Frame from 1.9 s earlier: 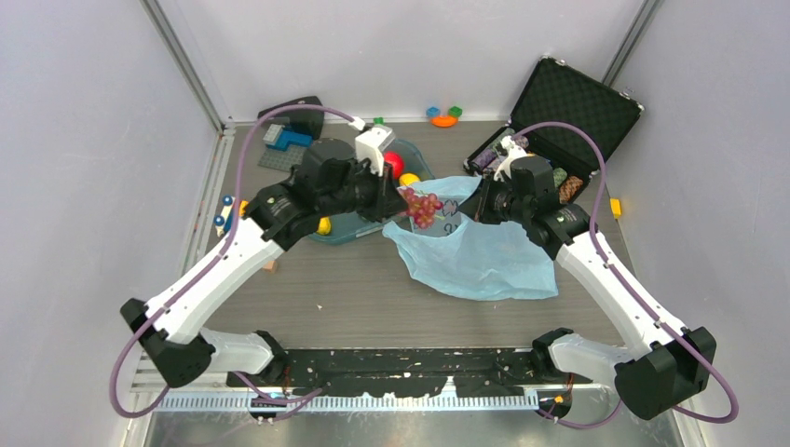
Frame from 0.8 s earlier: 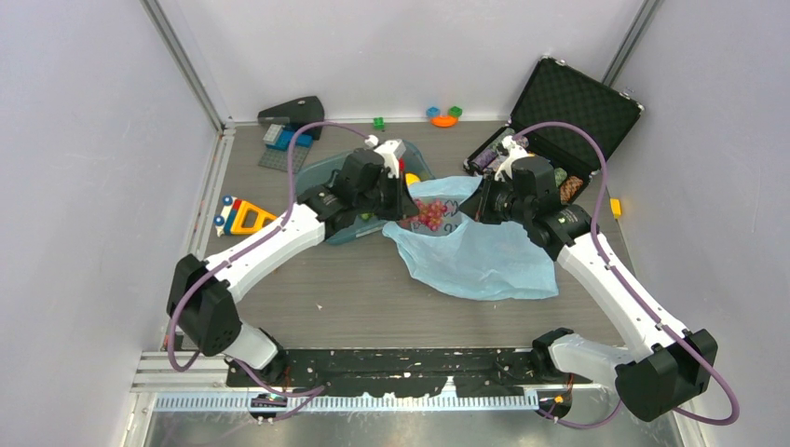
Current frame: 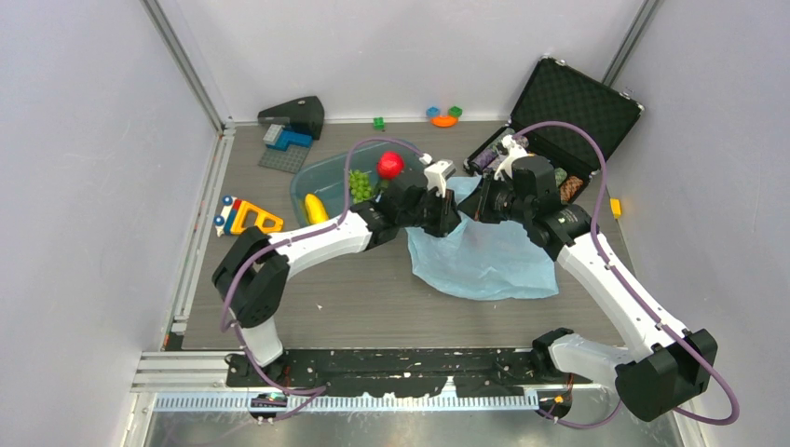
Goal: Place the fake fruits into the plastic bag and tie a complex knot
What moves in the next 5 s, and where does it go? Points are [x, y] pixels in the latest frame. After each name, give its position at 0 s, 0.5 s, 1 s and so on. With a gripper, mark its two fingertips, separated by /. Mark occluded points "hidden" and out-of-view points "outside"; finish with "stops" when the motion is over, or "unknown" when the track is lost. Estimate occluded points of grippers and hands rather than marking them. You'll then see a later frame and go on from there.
light blue printed plastic bag: [478, 246] [478, 243] [473, 245] [466, 248] [466, 249] [465, 249] [465, 249] [465, 249] [445, 238] [429, 237] [432, 231]
robot's left gripper: [465, 229]/[467, 229] [453, 229]/[474, 239] [414, 216]/[442, 234] [355, 220]/[387, 222] [344, 212]/[368, 199] [356, 210]/[376, 196] [353, 204]/[372, 201] [359, 202]/[367, 203] [356, 178]/[357, 178] [346, 179]/[347, 179] [348, 185]/[349, 185]
robot's right gripper: [461, 206]/[461, 206] [461, 206]/[461, 206] [459, 205]/[459, 205] [444, 228]/[444, 228] [437, 229]/[437, 229] [437, 229]/[438, 229] [438, 229]/[438, 229] [438, 229]/[439, 229] [436, 219]/[462, 215] [398, 257]/[420, 234] [339, 288]/[355, 256]

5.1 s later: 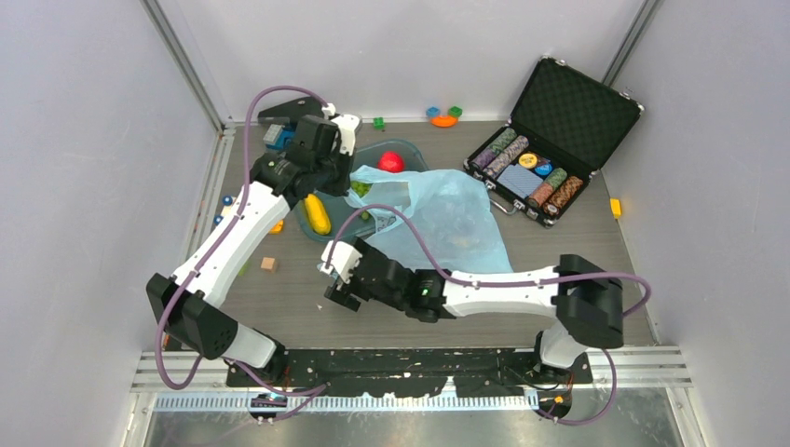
light blue printed plastic bag: [434, 230] [431, 231] [427, 230] [415, 223] [393, 234] [399, 251] [399, 254] [404, 254] [407, 253] [407, 252] [404, 246]
robot's left gripper: [349, 184]/[349, 185] [349, 185]/[350, 186] [348, 185]/[349, 185] [331, 173]/[332, 173] [310, 137]/[311, 137] [306, 183]/[321, 192] [294, 178]/[333, 208] [327, 214]/[350, 237] [345, 219]/[352, 228] [346, 223]/[353, 232] [352, 216]/[353, 216]
robot's right gripper: [336, 288]/[352, 256] [323, 286]/[334, 254] [336, 269]/[337, 264] [358, 234]/[358, 233] [459, 162]/[460, 162] [444, 176]/[444, 175] [448, 170]/[448, 170] [450, 166]/[450, 166] [449, 166]/[450, 166] [449, 164]/[450, 164] [447, 157]/[450, 155]

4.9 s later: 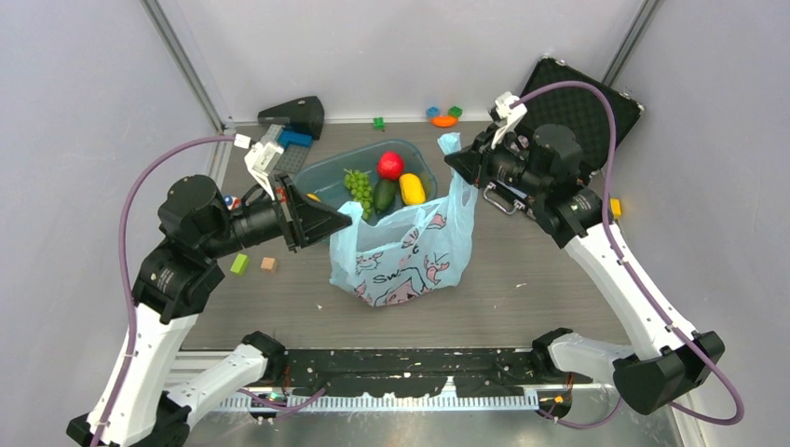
robot's left gripper: [352, 215]/[353, 215] [356, 185]/[357, 185] [355, 182]/[355, 182] [353, 183]/[354, 184] [352, 183]/[353, 183] [347, 181]/[352, 184] [332, 190]/[353, 218] [355, 199]/[362, 207] [362, 206]/[362, 207] stops
robot's right gripper: [447, 157]/[450, 155] [444, 154]/[474, 129] [392, 182]/[404, 143] [349, 218]/[353, 182] [340, 225]/[341, 213] [341, 223]/[341, 222] [346, 225]/[346, 224] [347, 227]/[347, 227] [356, 238]/[359, 207] [362, 202]/[371, 170] [349, 204]/[355, 185]

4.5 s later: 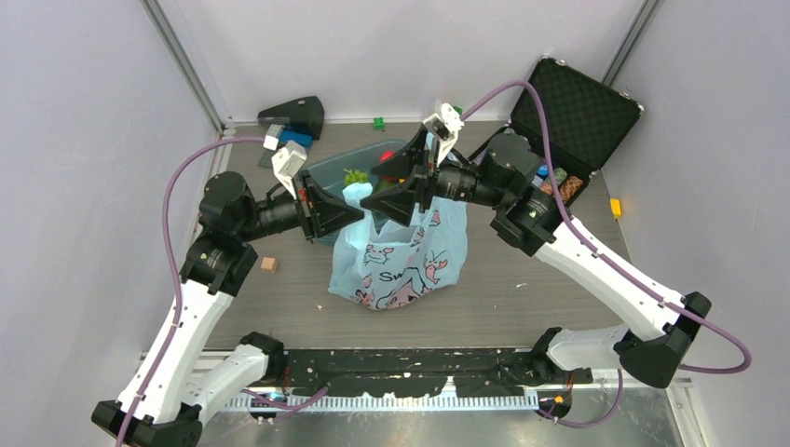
robot's left gripper: [363, 211]/[363, 211] [363, 212]/[363, 213] [364, 206]/[371, 226] [376, 215]/[377, 220] [372, 215]/[372, 216] [370, 216]/[371, 217] [370, 216]/[371, 217] [370, 216]/[371, 217] [370, 215]/[370, 216] [366, 205]/[366, 205] [372, 235]/[373, 235]
robot's right gripper: [361, 202]/[370, 170] [349, 202]/[354, 187] [351, 191]/[351, 191] [351, 189]/[351, 188] [373, 187]/[399, 158] [428, 164]/[461, 141] [417, 187]/[442, 161] [421, 190]/[443, 168] [442, 173]/[442, 173] [426, 194]/[426, 194] [409, 227]/[409, 226]

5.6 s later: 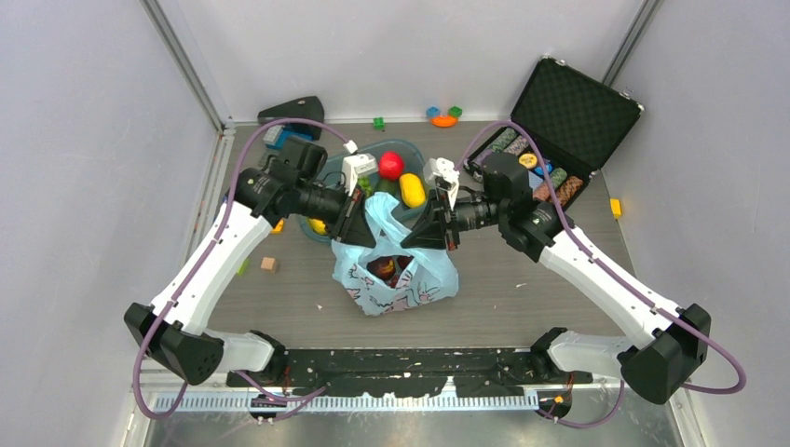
robot's left gripper: [376, 243]/[377, 244] [373, 244]/[378, 253] [375, 245]/[378, 252] [377, 246]/[381, 259] [383, 252]/[383, 253] [384, 249]/[384, 249] [384, 247]/[384, 248] [380, 236]/[385, 255] [373, 235]/[378, 260] [369, 235]/[374, 264] [384, 229]/[389, 246]
robot's right gripper: [402, 243]/[402, 242] [396, 247]/[396, 246] [393, 253]/[393, 253] [395, 257]/[395, 257] [396, 258]/[395, 250] [393, 258]/[393, 229] [382, 246]/[382, 242] [384, 252]/[384, 251] stops

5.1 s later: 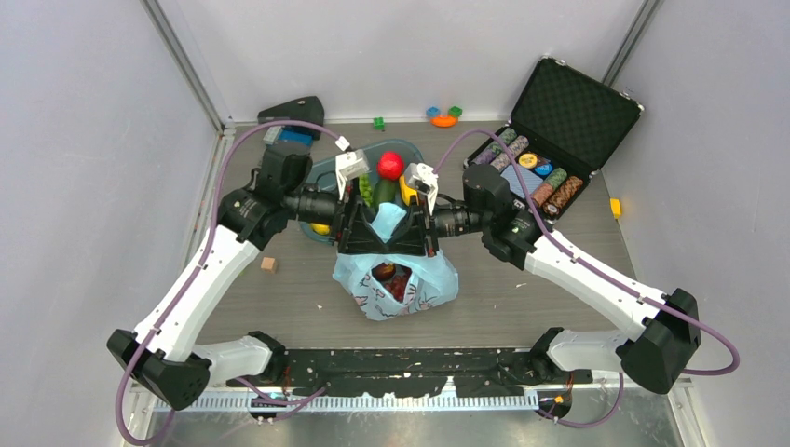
red grape bunch: [396, 284] [395, 289] [395, 290] [395, 289] [394, 290] [392, 292] [389, 295] stops
robot's left gripper: [385, 232]/[388, 249] [386, 247]/[386, 247] [386, 247]/[386, 248] [385, 245]/[386, 247] [386, 243]/[386, 244] [381, 250]/[382, 251] [375, 245]/[377, 249] [375, 249]/[380, 260] [374, 252]/[379, 271] [374, 263]/[375, 265] [377, 257]/[377, 257]
robot's right gripper: [382, 249]/[382, 248] [385, 260]/[385, 237] [387, 236]/[390, 214] [389, 219]/[389, 218] [387, 242]/[387, 242] [382, 259]/[383, 258] [387, 266]/[387, 266] [390, 264]/[390, 263] [390, 263]/[390, 262] [390, 263]/[390, 262] [375, 278]/[375, 278]

